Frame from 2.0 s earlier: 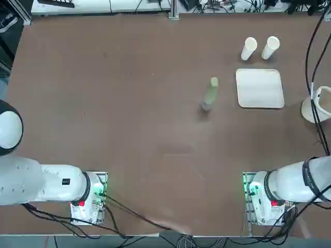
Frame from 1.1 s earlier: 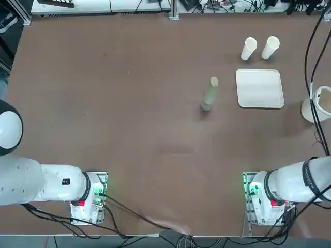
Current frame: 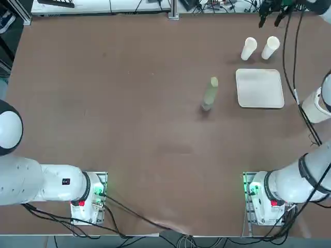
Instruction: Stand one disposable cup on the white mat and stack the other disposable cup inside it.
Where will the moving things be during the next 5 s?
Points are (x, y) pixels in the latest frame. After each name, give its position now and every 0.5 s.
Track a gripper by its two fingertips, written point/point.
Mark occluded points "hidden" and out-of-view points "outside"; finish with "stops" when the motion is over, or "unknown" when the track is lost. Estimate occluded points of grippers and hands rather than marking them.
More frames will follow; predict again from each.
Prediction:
white disposable cup: (249, 49) (249, 49) (249, 49) (249, 49) (249, 49) (250, 49) (253, 46) (262, 45) (274, 48) (278, 60) (276, 70)
right gripper: (260, 27)/(276, 26) (248, 39)/(261, 37) (247, 45)/(259, 43) (245, 47)/(256, 44) (243, 47)/(253, 45) (243, 48)/(251, 45) (247, 45)/(252, 42) (256, 42)/(260, 39) (267, 43)/(273, 40) (272, 57)/(277, 53) (269, 67)/(275, 64)

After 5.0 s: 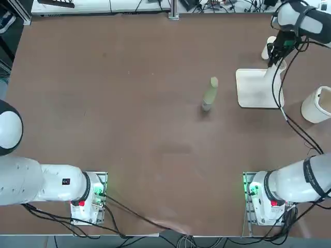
white disposable cup: (276, 70) (273, 78) (270, 82) (270, 83) stops
right gripper: (269, 67)/(275, 64) (267, 74)/(272, 71) (265, 79)/(270, 76) (263, 80)/(270, 79) (260, 82)/(270, 81) (261, 74)/(274, 73) (271, 51)/(287, 48) (281, 39)/(297, 36) (280, 34)/(296, 29) (274, 35)/(289, 31) (267, 36)/(280, 34)

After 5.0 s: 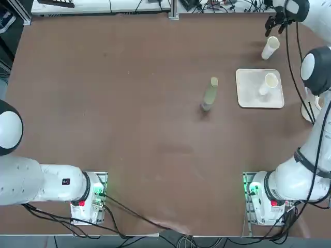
white disposable cup: (270, 48) (270, 48) (270, 48) (275, 43) (280, 40) (284, 45) (281, 64) (279, 74) (279, 73) (275, 78) (270, 83)
right gripper: (267, 36)/(280, 34) (260, 43)/(273, 40) (262, 49)/(272, 47) (268, 43)/(276, 40) (274, 39)/(279, 36) (278, 41)/(284, 38) (275, 61)/(281, 57) (272, 71)/(279, 68) (273, 71)/(279, 68) (272, 72)/(279, 70) (271, 72)/(279, 72)

